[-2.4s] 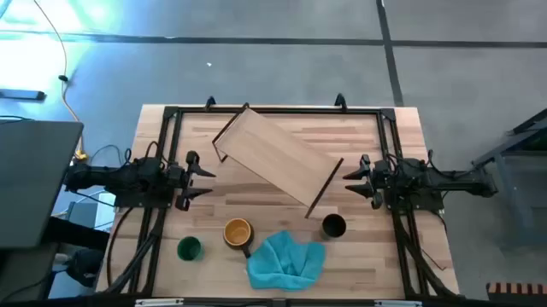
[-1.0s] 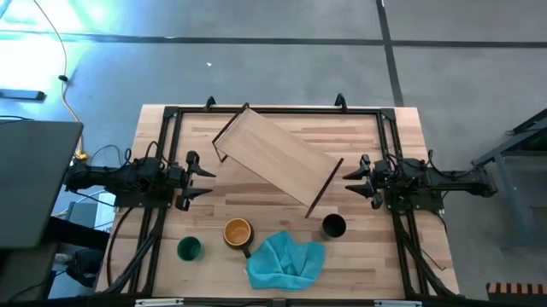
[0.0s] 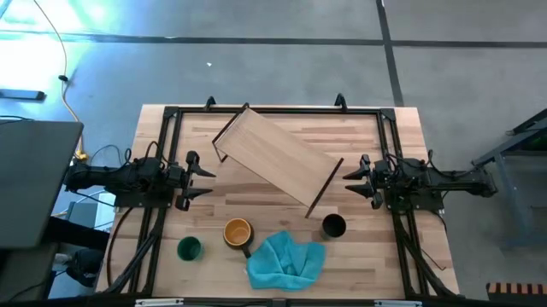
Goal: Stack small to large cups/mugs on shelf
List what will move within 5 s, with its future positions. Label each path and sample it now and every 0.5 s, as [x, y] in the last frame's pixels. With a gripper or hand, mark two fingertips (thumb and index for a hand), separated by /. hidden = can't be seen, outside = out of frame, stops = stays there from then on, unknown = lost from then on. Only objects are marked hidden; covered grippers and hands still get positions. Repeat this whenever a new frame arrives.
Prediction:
robot's left gripper: [216, 177]/[213, 190] [216, 177]/[213, 190] [216, 179]/[213, 190] [216, 179]/[213, 190] [216, 180]/[212, 188] [215, 182]/[211, 186] [214, 181]/[208, 185] [215, 181]/[210, 185] [207, 196]/[198, 199] [201, 186]/[189, 192] [190, 171]/[178, 178]
robot's right gripper: [345, 187]/[342, 179] [345, 187]/[342, 179] [344, 185]/[342, 176] [343, 182]/[343, 173] [349, 175]/[346, 169] [359, 166]/[354, 163] [361, 171]/[355, 167] [359, 163]/[353, 161] [355, 165]/[350, 163] [352, 168]/[348, 166] [376, 156]/[371, 148]

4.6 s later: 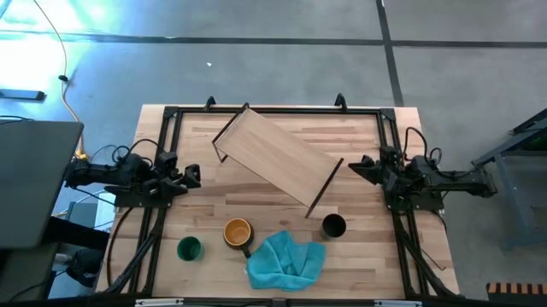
robot's left gripper: [201, 186]/[189, 192] [184, 167]/[172, 176] [173, 151]/[163, 163] [209, 174]/[203, 184] [210, 157]/[209, 171] [209, 161]/[206, 174] [218, 195]/[212, 206] [226, 202]/[224, 214] [229, 208]/[232, 219] [228, 211]/[233, 222] [229, 215]/[235, 225]
robot's right gripper: [352, 169]/[348, 165] [381, 154]/[376, 146] [391, 155]/[388, 143] [356, 155]/[354, 143] [348, 159]/[347, 148] [341, 154]/[341, 143] [336, 158]/[336, 147] [335, 157]/[335, 148] [337, 154]/[337, 145] [340, 153]/[340, 145] [341, 153]/[342, 144]

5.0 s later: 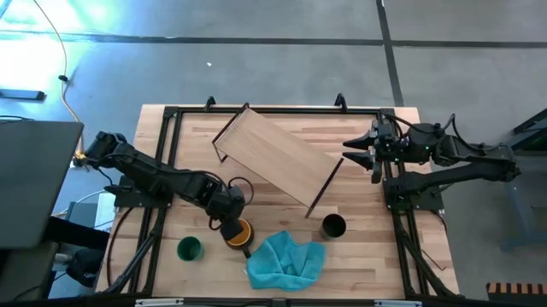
black mug with orange interior: [238, 235] [238, 235] [238, 235] [238, 235] [238, 235] [238, 236] [238, 236] [234, 235] [232, 231] [236, 211] [242, 187]
robot's left gripper: [229, 215]/[235, 225] [231, 216]/[236, 227] [233, 216]/[237, 227] [235, 215]/[237, 224] [235, 216]/[237, 224] [235, 218]/[236, 226] [235, 219]/[236, 220] [233, 218]/[233, 218] [231, 215]/[231, 215] [242, 198]/[242, 198] [243, 168]/[243, 168]

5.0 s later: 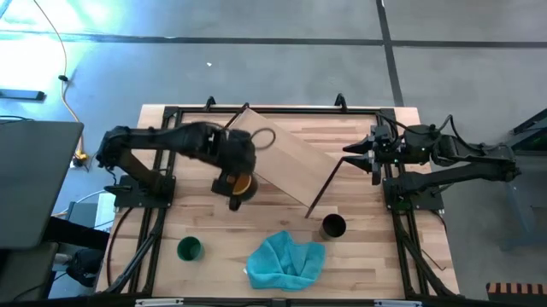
black mug with orange interior: [242, 187] [241, 156] [244, 142] [245, 138] stops
human hand: outside outside outside outside [194, 304]/[184, 299] [200, 305]/[193, 301] [202, 305]/[195, 300] [204, 305]/[196, 300] [206, 305]/[198, 299] stops
robot's left gripper: [243, 168]/[243, 168] [242, 136]/[242, 136] [247, 125]/[247, 125] [249, 121]/[249, 121] [250, 119]/[250, 119] [251, 118]/[251, 118] [250, 117]/[250, 118] [251, 118]/[250, 119] stops
robot's right gripper: [341, 158]/[342, 150] [341, 157]/[341, 150] [331, 162]/[332, 155] [327, 165]/[327, 158] stops

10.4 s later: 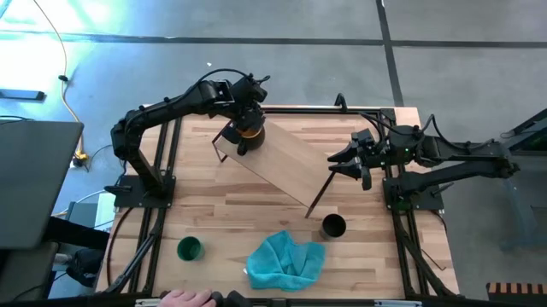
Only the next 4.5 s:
human hand: [215, 301]/[209, 292] [216, 305]/[212, 294] [216, 305]/[212, 295] [215, 304]/[211, 294] [210, 304]/[206, 295] [202, 305]/[200, 301] outside outside outside outside
robot's left gripper: [257, 116]/[254, 122] [259, 121]/[256, 125] [259, 119]/[256, 124] [261, 117]/[257, 125] [258, 112]/[253, 123] [257, 110]/[252, 120] [248, 95]/[246, 108] [227, 96]/[228, 109] [218, 123]/[214, 136] [183, 132]/[175, 146]
robot's right gripper: [328, 168]/[327, 160] [328, 168]/[327, 160] [328, 168]/[327, 160] [328, 168]/[327, 160] [328, 168]/[327, 161] [328, 169]/[327, 162] [328, 170]/[327, 163] [329, 169]/[327, 161] [329, 165]/[327, 156] [336, 161]/[331, 150]

